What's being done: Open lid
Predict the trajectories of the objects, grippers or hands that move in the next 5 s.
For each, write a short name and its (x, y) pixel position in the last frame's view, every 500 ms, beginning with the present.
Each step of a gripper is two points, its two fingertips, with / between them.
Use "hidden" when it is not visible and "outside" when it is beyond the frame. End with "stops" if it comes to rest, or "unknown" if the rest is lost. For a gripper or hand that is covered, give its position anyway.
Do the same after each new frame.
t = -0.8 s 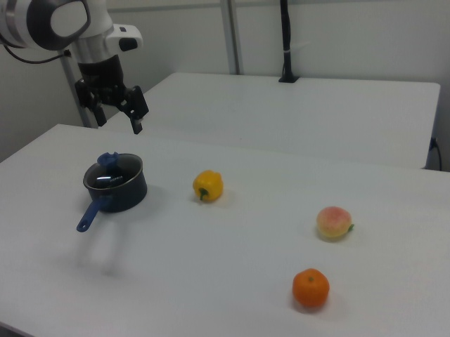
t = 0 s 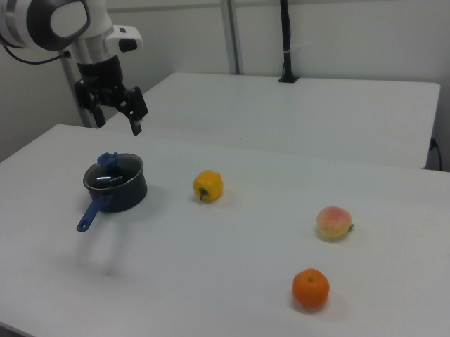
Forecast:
glass lid with blue knob: (113, 171) (113, 171) (113, 171) (113, 171) (113, 171) (113, 170) (114, 168) (113, 168) (110, 173) (108, 177) (111, 189)
gripper: (137, 133)/(104, 126) (119, 137)/(86, 132) (115, 143)/(88, 136) (115, 149)/(89, 143) (121, 153)/(97, 148) (122, 162)/(97, 160) (120, 166)/(101, 165) (119, 165)/(107, 165) (120, 155)/(108, 155) (120, 157)/(107, 156) (114, 196)/(98, 195)

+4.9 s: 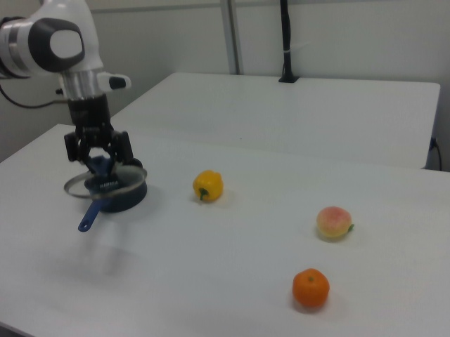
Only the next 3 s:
glass lid with blue knob: (105, 180) (126, 215) (146, 249) (163, 278) stops
gripper: (114, 180)/(98, 180) (132, 238)/(115, 236) (168, 265)/(152, 262) (170, 279)/(155, 276) (176, 279)/(146, 270) (173, 208)/(144, 199) (138, 143)/(109, 133)

